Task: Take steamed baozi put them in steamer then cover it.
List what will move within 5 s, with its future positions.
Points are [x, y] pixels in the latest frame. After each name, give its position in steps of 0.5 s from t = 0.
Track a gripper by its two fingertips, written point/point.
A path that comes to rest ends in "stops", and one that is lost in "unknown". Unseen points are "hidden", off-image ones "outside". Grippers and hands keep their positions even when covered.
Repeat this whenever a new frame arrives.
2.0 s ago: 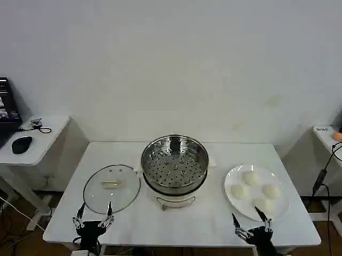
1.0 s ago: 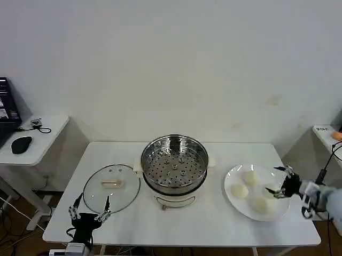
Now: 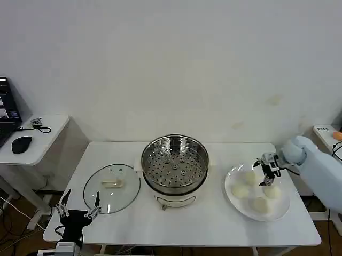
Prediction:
white baozi: [251, 178] [251, 178] [250, 178] [249, 167] [247, 152] [212, 129] [178, 139] [172, 147] stops
robot's left gripper: [74, 188]/[98, 190] [72, 188]/[97, 190] [72, 187]/[96, 189] [73, 186]/[98, 189] [71, 184]/[96, 187] [64, 185]/[90, 187] [60, 186]/[86, 188] [58, 187]/[84, 188] [57, 186]/[83, 188] [60, 185]/[86, 187] [71, 179]/[96, 182]
robot's right gripper: [256, 186]/[252, 171] [253, 187]/[249, 172] [252, 186]/[248, 173] [255, 182]/[251, 169] [245, 158]/[241, 145] [209, 137]/[202, 124] [181, 147]/[171, 137] [177, 154]/[166, 145] [179, 156]/[165, 147] [179, 149]/[166, 138] [214, 145]/[204, 129]

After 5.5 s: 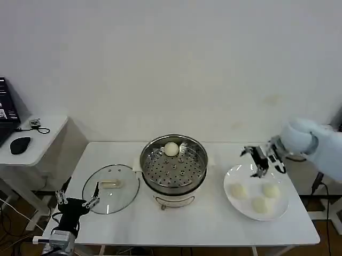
white baozi: [240, 191] [240, 191] [240, 191] [240, 184] [240, 166] [231, 151] [188, 146] [158, 156] [156, 161] stops
robot's left gripper: [75, 176]/[99, 180] [72, 177]/[96, 181] [68, 177]/[92, 181] [67, 177]/[92, 181] [66, 176]/[91, 180] [66, 173]/[91, 177] [62, 173]/[87, 177] [59, 173]/[84, 176] [58, 172]/[84, 176] [58, 172]/[84, 175] [65, 171]/[90, 176]
robot's right gripper: [248, 180]/[240, 163] [252, 201]/[245, 184] [244, 200]/[238, 184] [239, 199]/[234, 187] [242, 190]/[237, 177] [230, 153]/[226, 139] [182, 147]/[179, 133] [157, 166]/[154, 153] [154, 170]/[152, 156] [155, 169]/[152, 153] [182, 151]/[178, 134]

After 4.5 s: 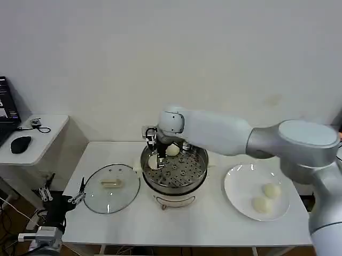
white baozi: [261, 205] [261, 205] [261, 205] [261, 205] [261, 205] [261, 205] [263, 204] [256, 175] [225, 141] [187, 145] [177, 158]
robot's left gripper: [58, 172]/[84, 175] [65, 171]/[90, 176] [69, 171]/[93, 176] [70, 173]/[94, 178] [66, 174]/[90, 179] [65, 174]/[89, 179] [67, 173]/[91, 178] [67, 172]/[91, 177] [63, 173]/[88, 177] [57, 173]/[82, 177] [53, 174]/[79, 178]
robot's right gripper: [155, 169]/[152, 153] [182, 151]/[178, 134] [237, 167]/[231, 149] [266, 200]/[259, 182] [268, 212]/[260, 194] [265, 215]/[258, 199] [265, 214]/[259, 200] [258, 190]/[254, 177] [228, 146]/[223, 133] [188, 153]/[180, 140] [176, 175]/[166, 165]

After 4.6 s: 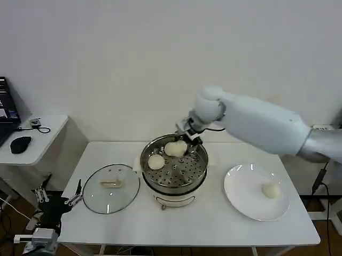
white baozi: [180, 148] [176, 161] [173, 173] stops
white baozi: [271, 190] [271, 190] [271, 190] [271, 190] [271, 190] [271, 190] [271, 190] [271, 190] [271, 190] [270, 185] [260, 156]
robot's left gripper: [55, 173]/[81, 177] [53, 174]/[79, 178] [53, 173]/[79, 177] [57, 171]/[83, 176] [63, 167]/[88, 173] [68, 168]/[93, 174] [67, 169]/[92, 175] [65, 169]/[90, 174] [65, 169]/[90, 174] stops
robot's right gripper: [182, 158]/[174, 145] [177, 178]/[166, 168] [180, 187]/[166, 175] [180, 175]/[167, 161] [217, 157]/[208, 140] [263, 180]/[258, 163] [279, 198]/[273, 181] [276, 200]/[271, 183] [270, 198]/[267, 184] [271, 193]/[268, 182] [259, 166]/[257, 154]

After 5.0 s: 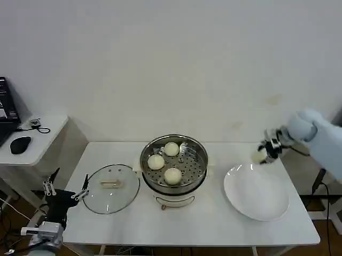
white baozi: [260, 156] [222, 152] [185, 148] [187, 160] stops
robot's left gripper: [63, 167]/[88, 172] [61, 167]/[86, 172] [59, 166]/[84, 171] [59, 166]/[84, 171] [58, 166]/[83, 171] [59, 166]/[84, 171] [59, 170]/[84, 173] [71, 172]/[92, 179] [94, 175]/[104, 187] [107, 178]/[111, 190] [110, 174]/[113, 185]
robot's right gripper: [259, 166]/[257, 154] [215, 140]/[213, 127] [184, 155]/[183, 143] [186, 167]/[186, 155] [187, 169]/[187, 153] [186, 156]/[188, 139] [174, 133]/[185, 118] [228, 142]/[246, 135] [261, 177]/[282, 173] [267, 190]/[289, 188] [270, 197]/[292, 195]

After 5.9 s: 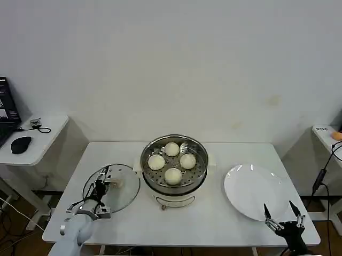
glass lid with cream handle: [112, 189] [105, 185] [92, 167] [103, 152] [131, 148] [160, 152] [168, 155] [171, 157] [175, 159] stops
robot's left gripper: [112, 173]/[112, 173] [108, 171]/[108, 171] [93, 153]/[93, 153] [99, 135]/[99, 135] [130, 131]/[130, 131] [161, 135]/[161, 135] [173, 141]/[173, 141] [178, 142]/[178, 142] [177, 141]/[177, 141] [178, 143]/[178, 143] [178, 136]/[179, 150]
robot's right gripper: [267, 201]/[289, 199] [265, 201]/[287, 199] [262, 201]/[283, 198] [255, 203]/[276, 199] [250, 205]/[270, 201] [245, 208]/[264, 203] [242, 209]/[261, 204] [240, 210]/[259, 205] [238, 211]/[257, 206] [237, 212]/[256, 207] [235, 213]/[254, 207]

